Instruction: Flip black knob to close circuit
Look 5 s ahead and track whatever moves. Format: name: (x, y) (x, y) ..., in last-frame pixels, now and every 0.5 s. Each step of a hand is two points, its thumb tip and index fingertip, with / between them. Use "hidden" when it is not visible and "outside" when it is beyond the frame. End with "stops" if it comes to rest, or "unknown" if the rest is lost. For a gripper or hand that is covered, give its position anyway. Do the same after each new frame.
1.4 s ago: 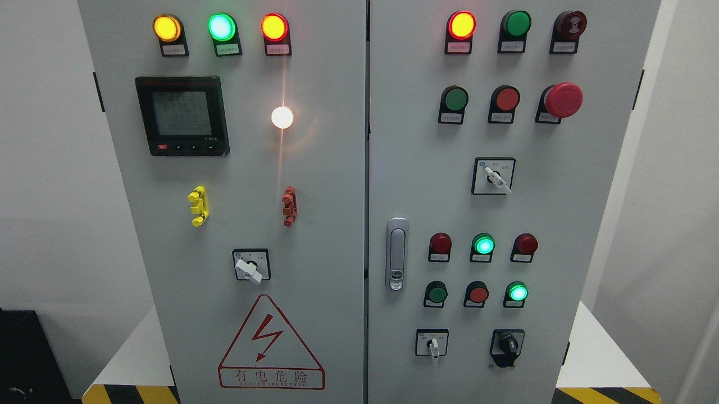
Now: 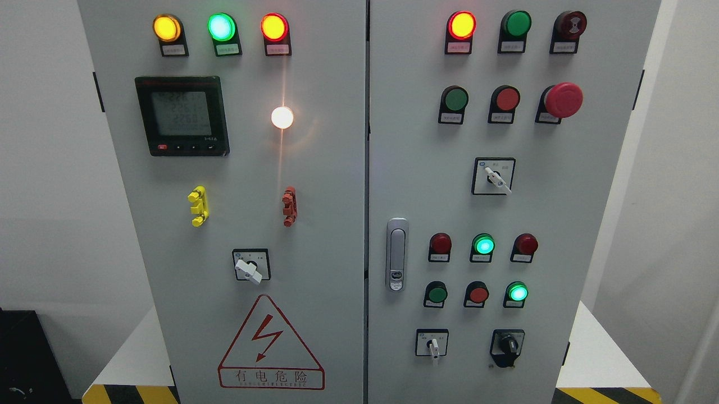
right robot hand: outside outside outside outside outside outside (483, 396)/(528, 393) (486, 389)/(530, 386) (490, 378)/(534, 375) (494, 366)/(538, 364) (497, 361)/(541, 359)

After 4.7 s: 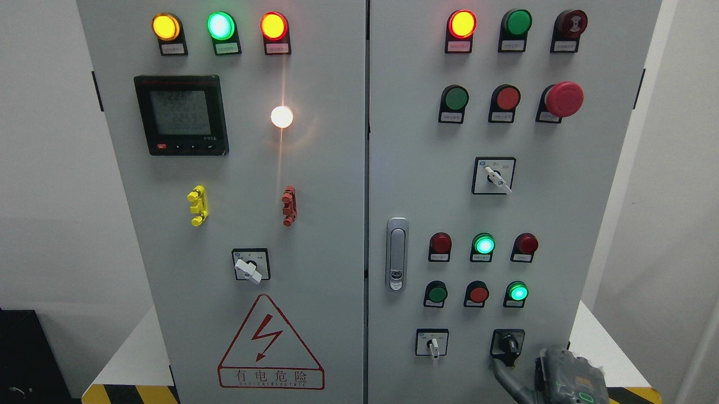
right robot hand: (495, 361)/(539, 359) (498, 360)/(543, 359) (500, 359)/(546, 358) (503, 360)/(549, 358) (507, 361)/(552, 358) (511, 361)/(554, 358) (513, 361)/(556, 357) (514, 361)/(557, 357) (511, 360)/(555, 357) (504, 360)/(548, 358) (498, 371)/(541, 369)

